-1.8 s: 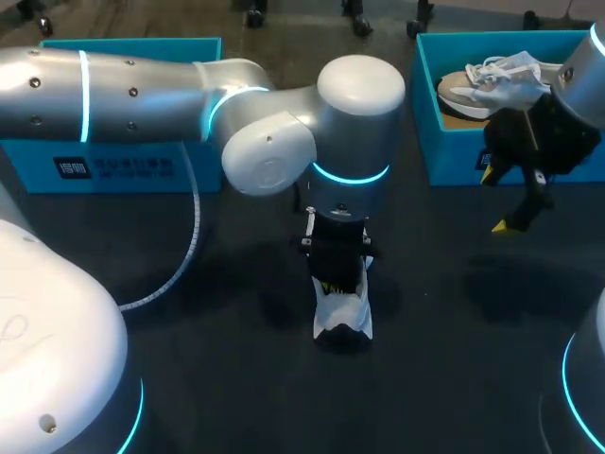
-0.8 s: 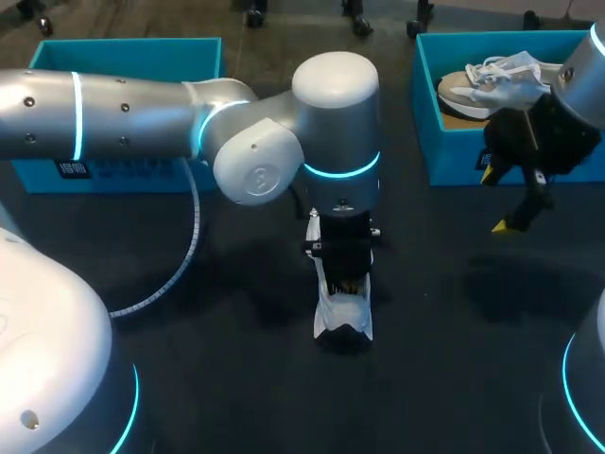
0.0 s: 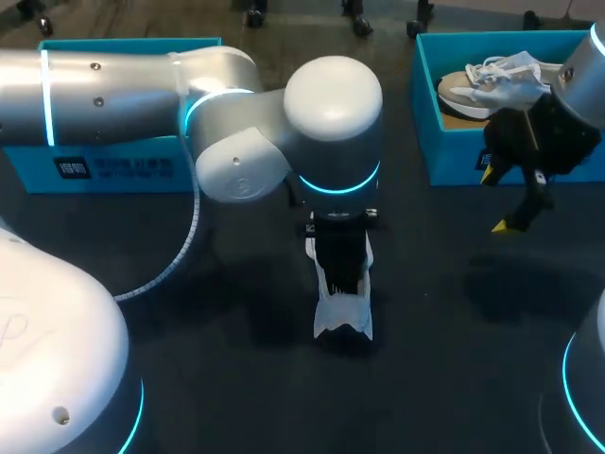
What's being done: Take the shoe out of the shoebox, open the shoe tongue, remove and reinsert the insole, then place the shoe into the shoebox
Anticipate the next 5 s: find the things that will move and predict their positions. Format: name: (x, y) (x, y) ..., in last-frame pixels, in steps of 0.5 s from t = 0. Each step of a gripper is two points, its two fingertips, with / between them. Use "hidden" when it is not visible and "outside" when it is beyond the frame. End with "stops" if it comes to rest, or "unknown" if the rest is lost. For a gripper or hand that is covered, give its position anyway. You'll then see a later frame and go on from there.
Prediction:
robot's left gripper: (343, 252)/(342, 252) (355, 253)/(321, 252) (357, 249)/(307, 246) (358, 233)/(308, 231) (355, 195)/(305, 196) (349, 202)/(323, 202) (349, 219)/(325, 219) (350, 236)/(326, 237) (351, 224)/(329, 225) (345, 242)/(332, 242) (347, 239)/(332, 240)

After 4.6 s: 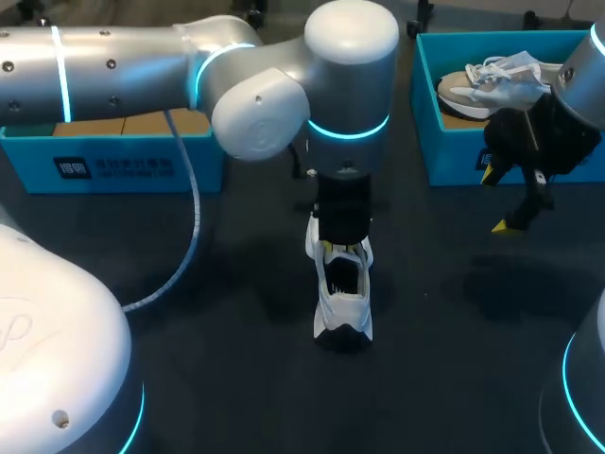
robot's left gripper: (345, 246)/(332, 247) (346, 244)/(332, 245) (342, 255)/(327, 256) (342, 244)/(321, 247) (333, 230)/(283, 247) (319, 232)/(267, 251) (325, 234)/(278, 261) (335, 238)/(308, 282) (326, 265)/(317, 313) (340, 290)/(333, 339) (348, 298)/(344, 346)

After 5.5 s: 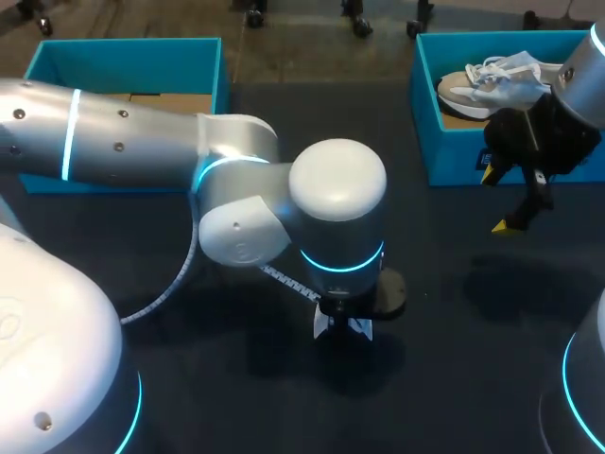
white sneaker with black logo: (340, 271) (337, 255) (333, 238) (321, 195) (319, 169) (322, 165) (304, 153) (274, 131) (227, 106) (173, 68) (116, 55)
robot's left gripper: (347, 310)/(344, 349) (343, 322)/(343, 342) (341, 290)/(342, 307) (329, 252)/(330, 270) (334, 222)/(335, 239) (335, 224)/(336, 241) (316, 215)/(315, 231) (268, 188)/(264, 202) (209, 151)/(203, 164) (144, 109)/(136, 120) (82, 87)/(76, 98)

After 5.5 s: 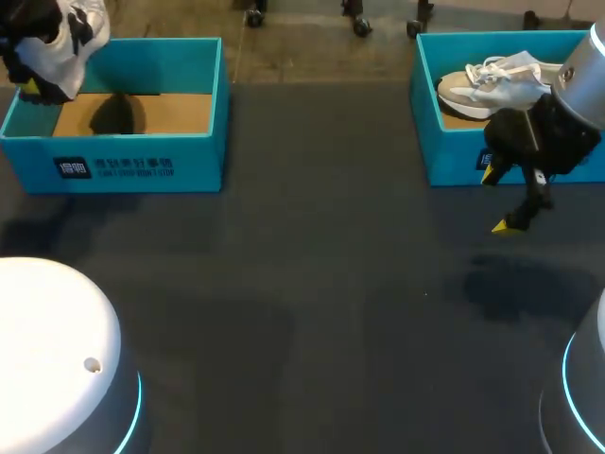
white sneaker with black logo: (60, 43) (31, 40) (31, 38) (60, 39) (68, 41) (74, 60) (86, 63) (97, 66) (109, 71) (118, 86) (121, 99)
robot's left gripper: (38, 81)/(32, 91) (14, 80)/(9, 90) (17, 78)/(12, 89) (16, 77)/(5, 85) outside outside outside (18, 67)/(4, 67) (38, 74)/(24, 74) (49, 88)/(36, 88) (54, 101)/(42, 101)

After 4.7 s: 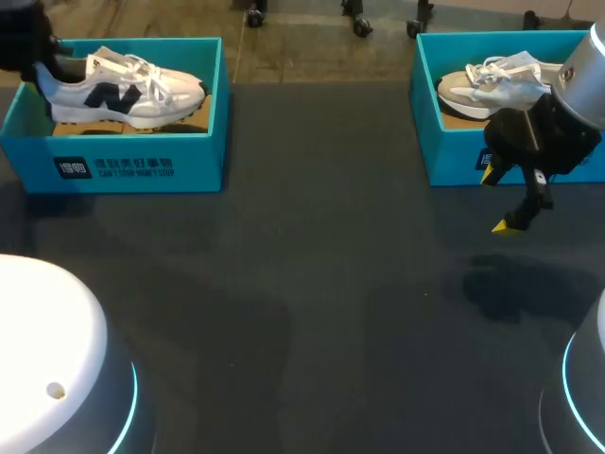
white sneaker with black logo: (122, 92) (121, 104) (120, 119) (123, 132) (125, 137) stops
robot's left gripper: (54, 93)/(42, 92) (54, 107)/(41, 107) (57, 128)/(45, 128) (59, 142)/(47, 141) (66, 144)/(49, 142) (74, 130)/(33, 128) (66, 106)/(23, 103) (63, 78)/(17, 76) (73, 71)/(21, 77) stops
robot's right gripper: (498, 232)/(488, 188) (498, 232)/(488, 188) (498, 232)/(488, 188) (498, 232)/(488, 188) (498, 232)/(488, 188) (498, 232)/(488, 188) (498, 232)/(488, 188) (498, 232)/(488, 188) (515, 203)/(514, 162) (538, 144)/(561, 114) (541, 106)/(580, 91)

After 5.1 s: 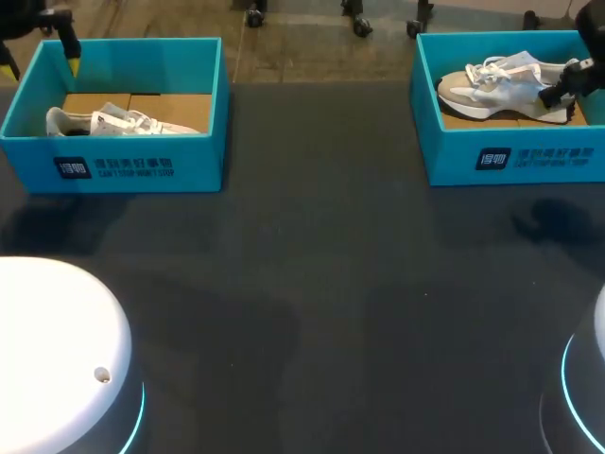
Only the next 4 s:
robot's right gripper: (539, 109)/(579, 94) (546, 104)/(588, 92) (555, 81)/outside (548, 51)/(599, 53) (564, 48)/outside (563, 42)/outside (566, 52)/(598, 55) (565, 66)/(590, 68) (563, 75)/(590, 75)

